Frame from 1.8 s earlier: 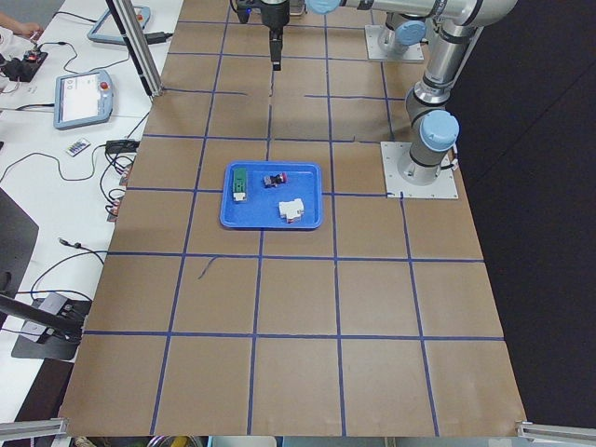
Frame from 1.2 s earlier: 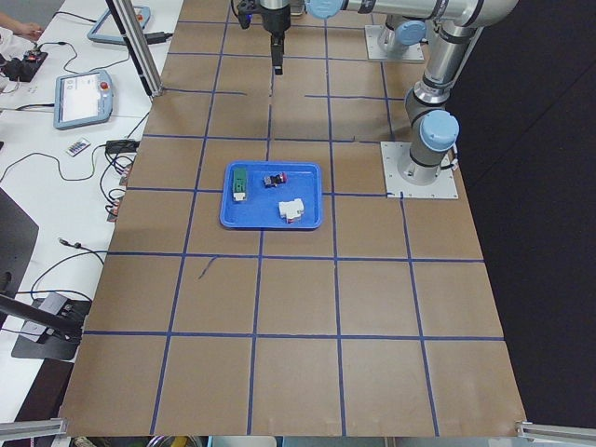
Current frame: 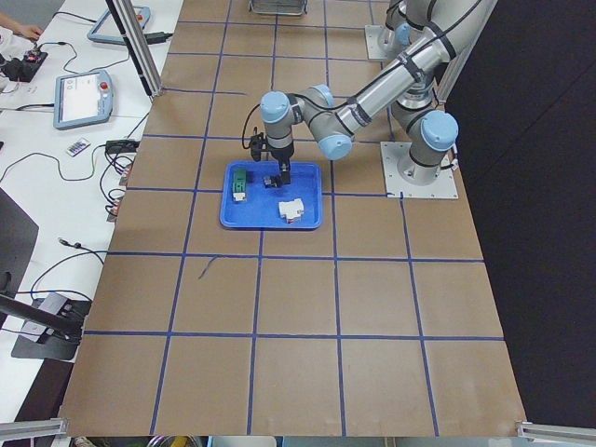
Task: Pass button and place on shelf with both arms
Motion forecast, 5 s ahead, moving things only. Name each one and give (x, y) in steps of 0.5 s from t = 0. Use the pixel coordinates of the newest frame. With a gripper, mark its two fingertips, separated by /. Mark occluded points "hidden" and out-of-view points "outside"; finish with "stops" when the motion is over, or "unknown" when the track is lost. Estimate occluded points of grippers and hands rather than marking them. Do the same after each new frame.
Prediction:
red and black push button: (275, 180) (275, 180) (275, 180) (274, 175) (269, 156) hidden hidden (280, 5) (284, 4) stops
robot's left gripper: (288, 183)/(286, 163) (282, 190)/(278, 171) (284, 189)/(280, 172) (282, 185)/(281, 177) (277, 173)/(276, 165) (276, 120)/(275, 111) (280, 53)/(278, 43) (286, 8)/outside (295, 0)/outside outside outside

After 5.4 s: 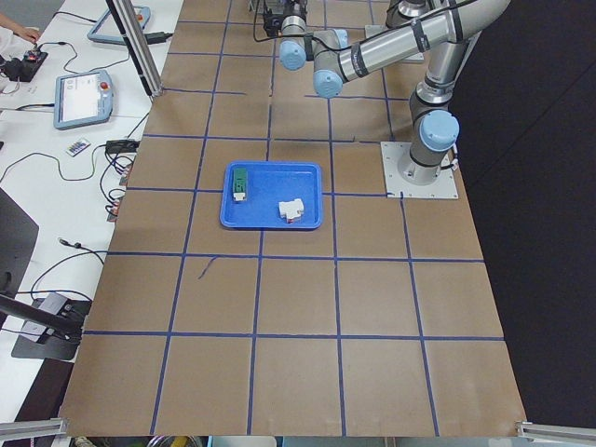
robot's left gripper: outside outside outside outside outside outside outside (297, 3)/outside (287, 18)/outside (268, 61)/(262, 33) (273, 77)/(269, 52)
robot's right gripper: (278, 2)/(289, 9) (279, 5)/(289, 10) (286, 3)/(296, 7) (286, 2)/(295, 6) (283, 3)/(290, 7) (283, 4)/(289, 7) (283, 4)/(288, 7) (283, 4)/(286, 6) outside/(283, 1) outside outside

